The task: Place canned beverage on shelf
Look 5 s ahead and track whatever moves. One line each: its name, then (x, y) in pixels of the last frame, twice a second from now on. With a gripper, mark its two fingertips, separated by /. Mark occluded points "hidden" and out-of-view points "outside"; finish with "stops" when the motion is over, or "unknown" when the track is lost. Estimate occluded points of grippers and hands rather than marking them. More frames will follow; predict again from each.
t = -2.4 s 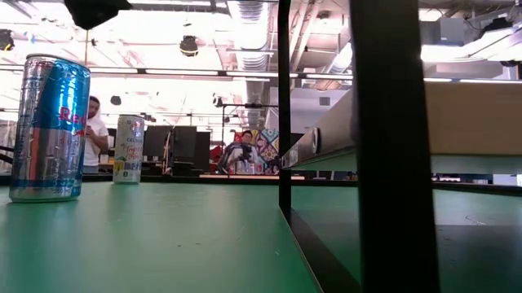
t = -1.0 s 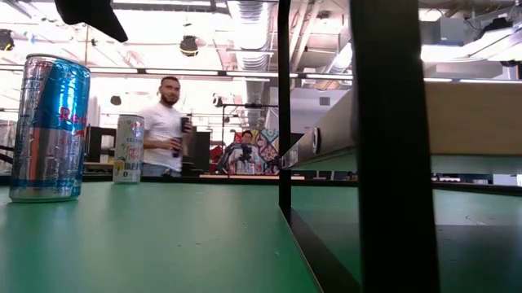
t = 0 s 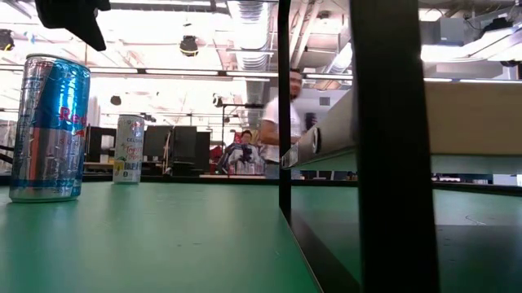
blue and silver Red Bull can: (51, 128) (51, 128) (51, 128) (51, 128) (49, 128) (47, 128) (47, 128) (47, 127) (54, 118) (58, 99) (57, 91)
robot's left gripper: (104, 50)/(106, 15) (97, 61)/(99, 35) (90, 62)/(87, 34) (78, 84)/(77, 61) (53, 87)/(64, 66) (61, 99)/(77, 81) (67, 101)/(76, 87) (73, 100)/(73, 92) (80, 93)/(70, 84) (86, 71)/(48, 47) (95, 67)/(45, 41)

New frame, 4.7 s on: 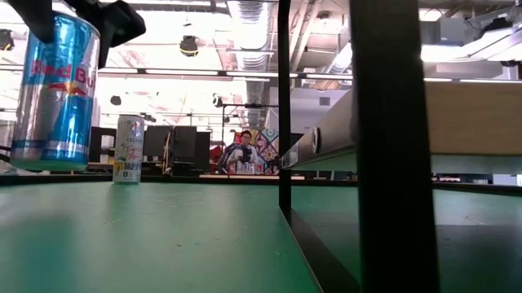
blue and silver Red Bull can: (57, 91) (57, 91) (70, 94) (67, 121) (62, 128) stops
robot's left gripper: (95, 67)/(51, 43) (99, 67)/(48, 43) (101, 66)/(46, 45) (98, 94)/(46, 83) (97, 98)/(45, 87) (105, 96)/(42, 82) (126, 45)/(73, 9) (108, 65)/(89, 34) (105, 82)/(76, 49) (113, 83)/(85, 57) (95, 107)/(55, 88)

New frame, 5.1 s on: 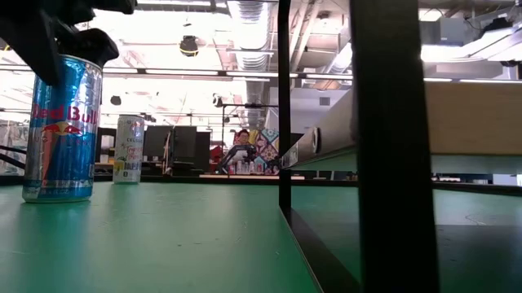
blue and silver Red Bull can: (63, 128) (60, 128) (158, 39) (299, 0) (396, 0) (428, 0) (432, 0) (428, 0) (436, 12) (424, 24) (419, 26)
robot's left gripper: (97, 105)/(58, 87) (88, 98)/(61, 85) (162, 25)/(151, 3) outside outside outside outside outside outside (368, 10)/outside (367, 13)/outside

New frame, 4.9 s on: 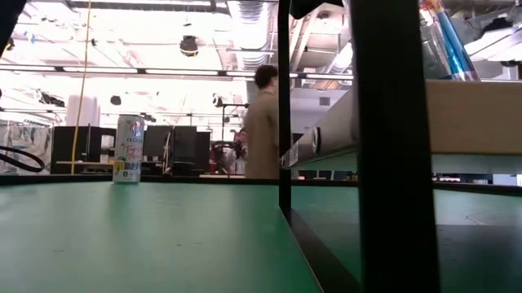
blue and silver Red Bull can: (423, 26) (403, 26) (406, 26) (409, 26) stops
robot's left gripper: (367, 11)/outside (368, 12)/outside outside outside outside outside outside stops
robot's right gripper: outside outside outside outside outside outside outside outside/(366, 8) outside/(373, 22) outside/(373, 41) (362, 12)/(376, 55)

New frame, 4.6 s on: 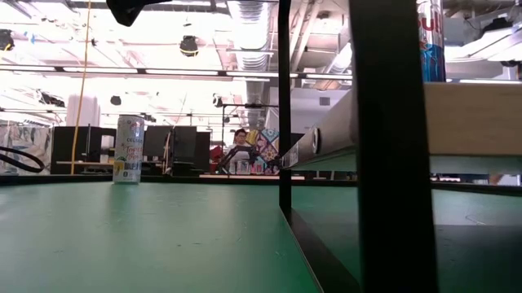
blue and silver Red Bull can: (409, 26) (412, 26) (451, 10) (499, 7) (503, 13) stops
robot's right gripper: (359, 3)/(373, 51) (364, 13)/(375, 54) outside/(411, 31) outside/(465, 12) outside/(453, 32) outside/(454, 37) outside outside outside outside outside

